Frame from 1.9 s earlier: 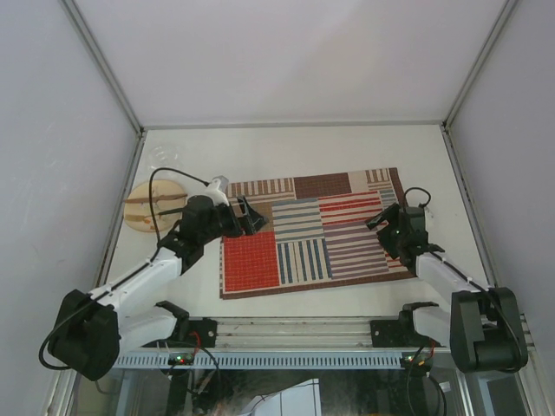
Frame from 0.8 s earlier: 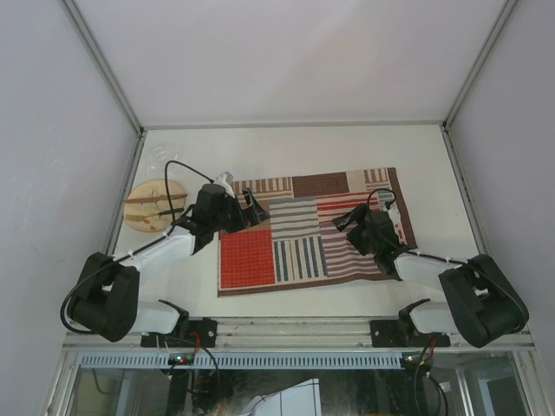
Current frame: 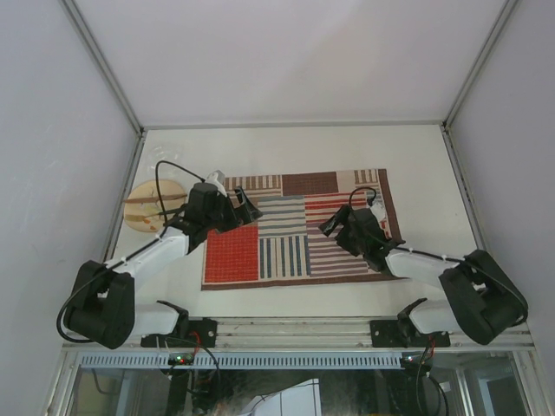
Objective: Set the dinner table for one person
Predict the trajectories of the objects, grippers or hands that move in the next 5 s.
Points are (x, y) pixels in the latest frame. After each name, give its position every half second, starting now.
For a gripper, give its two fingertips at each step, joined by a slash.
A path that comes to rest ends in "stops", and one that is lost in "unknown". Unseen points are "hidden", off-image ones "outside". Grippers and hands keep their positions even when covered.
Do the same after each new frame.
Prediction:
robot's left gripper: (238, 222)/(260, 214) (233, 220)/(256, 213) (225, 211)/(248, 201) (241, 191)/(241, 191) (247, 176)/(247, 176) (251, 191)/(251, 191) (255, 187)/(255, 187) (255, 187)/(255, 187) (256, 185)/(256, 185) (257, 183)/(257, 183) (248, 174)/(248, 174)
robot's right gripper: (320, 227)/(339, 239) (318, 191)/(342, 193) (315, 198)/(327, 199) (327, 185)/(327, 185) (323, 193)/(323, 193) (323, 185)/(323, 185) (321, 189)/(321, 189) (324, 187)/(324, 187) (327, 186)/(327, 186) (327, 188)/(327, 188) (333, 189)/(333, 189)

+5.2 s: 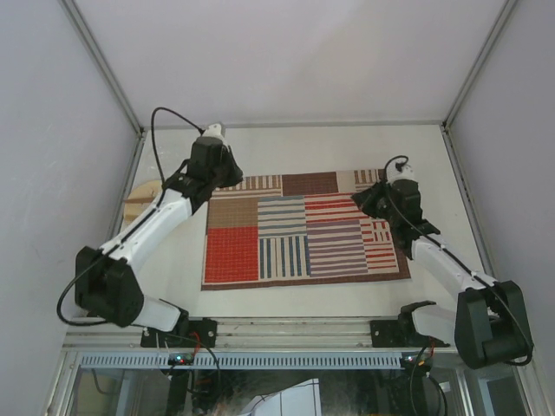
robot's left gripper: (240, 173)/(241, 173) (219, 189)/(236, 187) (213, 194)/(240, 191) (199, 199)/(227, 193) (166, 191)/(191, 174) (174, 197)/(187, 172) (171, 205)/(179, 179) (169, 198)/(177, 174) (158, 196)/(168, 173) (158, 210)/(168, 189) (160, 219)/(170, 199)
robot's right gripper: (354, 196)/(354, 196) (363, 205)/(369, 213) (348, 184)/(372, 193) (355, 215)/(379, 225) (333, 203)/(355, 209) (329, 202)/(349, 207) (330, 202)/(349, 208) stops

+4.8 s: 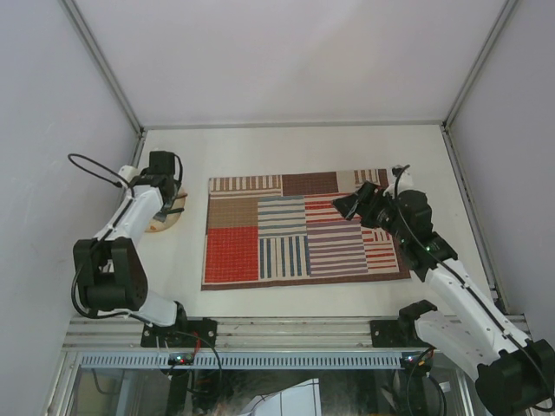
gold fork with dark handle: (154, 214) (154, 214) (154, 214) (154, 214) (154, 214) (154, 213) (154, 211) (154, 209) (159, 207) (189, 206) (222, 210)
robot's left gripper: (159, 214)/(168, 194) (163, 220)/(172, 201) (166, 221)/(175, 202) (168, 221)/(176, 203) (169, 219)/(177, 203) (170, 219)/(175, 209) (172, 213)/(172, 213) (171, 214)/(171, 214) (173, 210)/(173, 210) (206, 209)/(206, 209) (246, 221)/(246, 221)
robot's right gripper: (333, 202)/(352, 207) (333, 207)/(351, 212) (332, 211)/(351, 216) (334, 212)/(352, 216) (335, 212)/(353, 216) (336, 212)/(354, 215) (336, 212)/(353, 216) (335, 213)/(352, 217) (334, 213)/(351, 218) (334, 212)/(351, 217) (349, 205)/(368, 216)

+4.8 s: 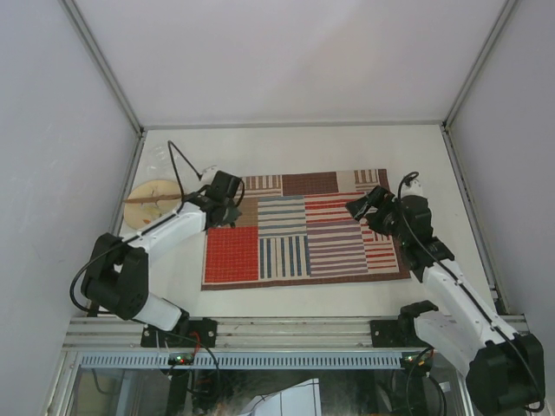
gold fork with dark handle: (215, 206) (236, 218) (245, 224) (245, 226) stops
robot's left gripper: (231, 217)/(231, 217) (255, 234)/(255, 234) (252, 241)/(252, 241) (247, 243)/(247, 243) (248, 246)/(248, 246) (245, 245)/(252, 245) (239, 243)/(257, 242) (197, 213)/(213, 200) (187, 206)/(192, 189) (184, 190)/(187, 174) (163, 201)/(168, 184)
robot's right gripper: (347, 204)/(365, 214) (352, 203)/(370, 216) (357, 196)/(375, 209) (357, 197)/(375, 210) (355, 198)/(373, 211) (353, 198)/(371, 210) (353, 197)/(371, 210) (350, 197)/(367, 209) (347, 197)/(364, 208) (348, 199)/(364, 211) (346, 200)/(361, 212)

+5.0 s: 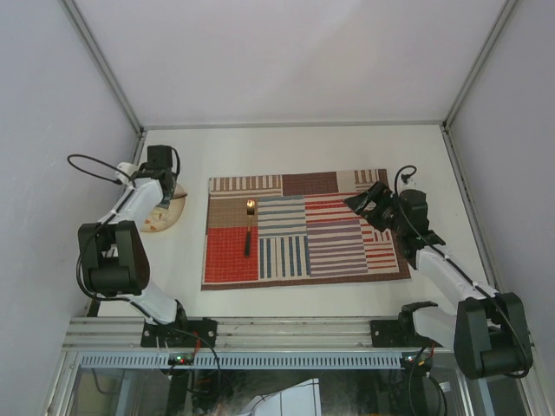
copper-brown knife: (155, 198) (155, 198) (155, 198) (155, 198) (155, 198) (155, 198) (155, 198) (155, 197) (158, 192) (167, 185) (213, 193)
robot's left gripper: (162, 201)/(167, 184) (165, 205)/(170, 189) (165, 198)/(170, 184) (165, 199)/(171, 185) (168, 205)/(174, 193) (168, 202)/(174, 191) (170, 205)/(175, 194) (174, 201)/(175, 199) (174, 205)/(175, 202) (181, 191)/(183, 189) (227, 206)/(230, 204)
robot's right gripper: (346, 200)/(361, 212) (347, 202)/(362, 214) (347, 203)/(362, 214) (348, 202)/(362, 214) (349, 202)/(363, 213) (350, 203)/(364, 214) (351, 203)/(365, 214) (352, 203)/(366, 214) (352, 205)/(365, 216) (352, 207)/(366, 219) (357, 206)/(371, 219)

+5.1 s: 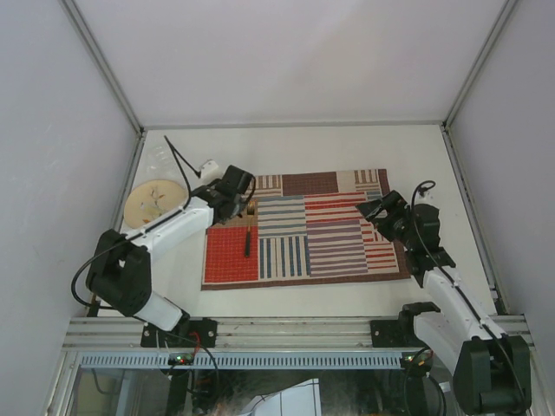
copper-brown knife: (219, 194) (270, 200) (289, 212) (301, 219) (305, 220) stops
robot's left gripper: (233, 207)/(235, 206) (272, 220)/(275, 219) (289, 230)/(292, 229) (298, 238)/(301, 238) (299, 239)/(302, 239) (300, 238)/(303, 238) (299, 237)/(304, 238) (288, 235)/(297, 236) (256, 203)/(270, 203) (201, 206)/(214, 199) (203, 209)/(215, 202)
robot's right gripper: (358, 205)/(372, 218) (362, 208)/(378, 222) (357, 211)/(373, 224) (353, 214)/(370, 227) (351, 214)/(368, 227) (350, 214)/(367, 226) (348, 214)/(365, 227) (347, 214)/(364, 226) (311, 211)/(332, 221) (276, 228)/(299, 230) (282, 220)/(306, 224)

